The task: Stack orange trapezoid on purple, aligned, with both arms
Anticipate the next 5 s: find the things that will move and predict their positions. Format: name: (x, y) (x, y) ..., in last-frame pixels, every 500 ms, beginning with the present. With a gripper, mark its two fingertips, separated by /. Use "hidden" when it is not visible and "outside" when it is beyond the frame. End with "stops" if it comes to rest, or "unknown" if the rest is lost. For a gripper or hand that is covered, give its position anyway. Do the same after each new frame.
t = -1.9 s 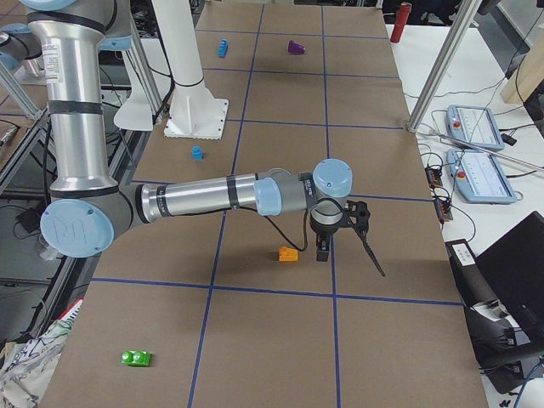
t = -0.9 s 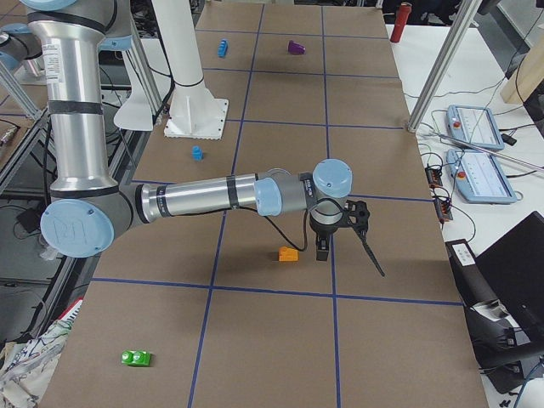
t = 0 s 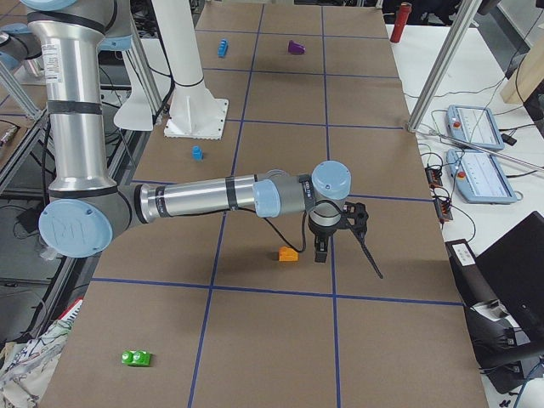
purple trapezoid block: (296, 48) (296, 48) (296, 48) (296, 48) (296, 48) (296, 48) (298, 53) (301, 61) (305, 69) (301, 88) (297, 109)
robot's left gripper: outside outside/(311, 2) (310, 8)/(308, 16) (305, 25)/(303, 32) (301, 36)/(298, 43) (297, 42)/(294, 50) (295, 45)/(293, 51) (298, 49)/(297, 52) (303, 68)/(303, 71) (298, 97)/(298, 100) (293, 114)/(292, 118)

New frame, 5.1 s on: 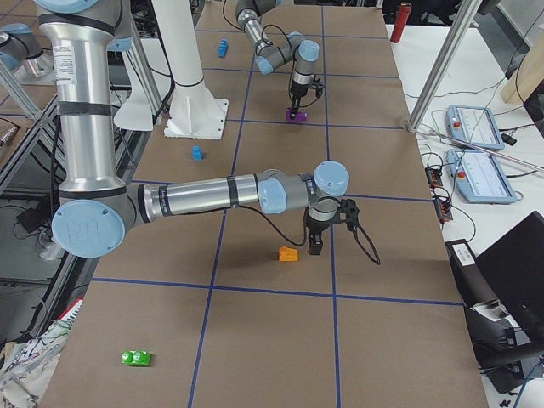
orange trapezoid block: (288, 254) (288, 254) (288, 254) (288, 254) (288, 254) (288, 254) (288, 254) (296, 237) (312, 203) (306, 160) (295, 116)
robot's left gripper: (292, 116)/(292, 120) (290, 118)/(289, 122) (292, 115)/(291, 123) (305, 102)/(305, 112) (308, 99)/(309, 109) (308, 99)/(309, 109) (308, 99)/(309, 108) (308, 95)/(309, 105) (312, 84)/(313, 94) (314, 64)/(311, 73) (313, 54)/(310, 62)
robot's right gripper: (310, 225)/(312, 251) (309, 226)/(311, 251) (307, 225)/(309, 251) (301, 229)/(301, 254) (292, 238)/(294, 262) (286, 240)/(289, 264) (284, 242)/(287, 263) (285, 249)/(286, 257) (308, 206)/(309, 214) (308, 144)/(308, 151) (292, 112)/(292, 118)

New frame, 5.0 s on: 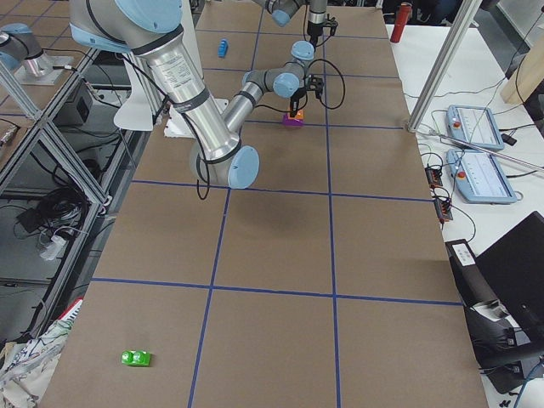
robot's left gripper: (313, 54)/(310, 62) (313, 53)/(310, 62) (312, 53)/(309, 62) (312, 53)/(309, 62) (312, 53)/(309, 62) (312, 53)/(309, 62) (312, 53)/(309, 62) (312, 53)/(309, 62) (311, 53)/(309, 62) (311, 51)/(309, 60) (312, 36)/(309, 45)
robot's right gripper: (292, 112)/(292, 117) (287, 105)/(287, 111) (286, 107)/(286, 112) (287, 109)/(287, 114) (286, 110)/(286, 115) (286, 112)/(286, 117) (286, 112)/(286, 118) (286, 113)/(286, 118) (287, 111)/(287, 120) (295, 101)/(295, 116) (305, 141)/(304, 158)

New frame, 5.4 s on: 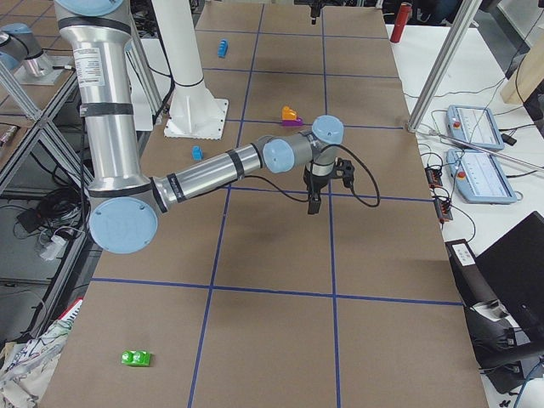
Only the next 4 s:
robot's left gripper: (318, 18)/(314, 25) (321, 5)/(317, 11) (320, 2)/(318, 9) stops
robot's right gripper: (310, 192)/(311, 214) (313, 226)/(312, 252) (308, 236)/(307, 263) (307, 239)/(306, 266) (309, 237)/(309, 264) (309, 237)/(309, 264) stops

